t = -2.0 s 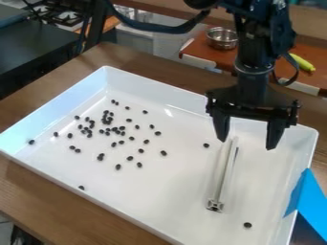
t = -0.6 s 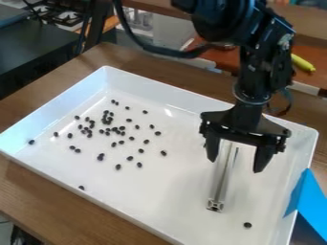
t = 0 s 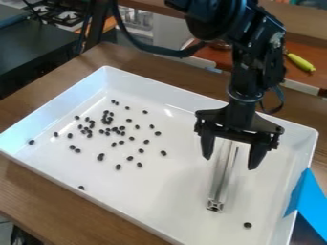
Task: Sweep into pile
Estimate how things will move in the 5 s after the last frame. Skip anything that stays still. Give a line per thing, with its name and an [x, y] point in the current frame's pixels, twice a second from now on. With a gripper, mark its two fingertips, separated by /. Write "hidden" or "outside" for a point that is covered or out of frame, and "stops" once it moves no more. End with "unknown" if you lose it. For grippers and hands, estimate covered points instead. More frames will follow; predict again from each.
metal sweeper bar: [223, 175] [223, 175] [220, 173] [209, 167] [186, 157] [137, 147] [102, 130] [75, 118] [79, 92] [145, 125] [206, 153]
black beans: [112, 136] [112, 136] [112, 136] [112, 136] [112, 136] [105, 133] [88, 128] [71, 124] [67, 124] stops
robot gripper: [207, 159]/[251, 169] [199, 163]/[239, 173] [202, 165]/[231, 172] [199, 163]/[219, 167] [176, 153]/[194, 157] [127, 141]/[144, 146] [92, 125]/[108, 129] [64, 113]/[80, 117] [69, 87]/[87, 90] [134, 121]/[154, 123] [194, 150]/[216, 151]

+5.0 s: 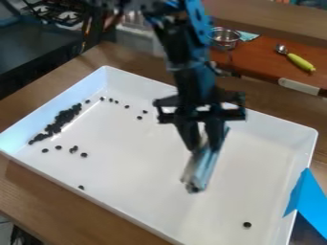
metal sweeper bar: [206, 153] [256, 192] [255, 192] [227, 184] [198, 175] [136, 147] [80, 126] [66, 117] [95, 122] [123, 126] [152, 130]
black beans: [67, 124] [67, 124] [67, 124] [67, 124] [67, 124] [67, 124] [64, 123] [59, 123] stops
robot gripper: [194, 150]/[216, 151] [243, 189]/[268, 192] [244, 190]/[268, 192] [217, 180]/[238, 183] [190, 170]/[208, 173] [125, 142]/[143, 145] [68, 120]/[86, 124] [56, 111]/[73, 115] [85, 116]/[101, 119] [113, 121]/[130, 124] [142, 126]/[158, 128]

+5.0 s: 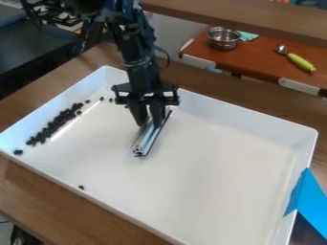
metal sweeper bar: [152, 130] [130, 123] [109, 116] [109, 117] [110, 118] [114, 152] [116, 174] [91, 150] [53, 127] [92, 132] [160, 150]
black beans: [59, 123] [58, 123] [57, 123] [57, 123] [57, 123] [54, 126] [51, 130] [54, 128] stops
white tray: [169, 156] [169, 156] [169, 156] [169, 156] [169, 156] [166, 158] [162, 162] [165, 160] stops
robot gripper: [142, 126]/[158, 128] [120, 119]/[136, 120] [98, 112]/[113, 113] [99, 113]/[115, 114] [100, 114]/[117, 115] [105, 148]/[120, 150] [106, 169]/[121, 175] [82, 145]/[96, 149] [43, 121]/[59, 126] [82, 126]/[98, 130] [150, 144]/[169, 148]

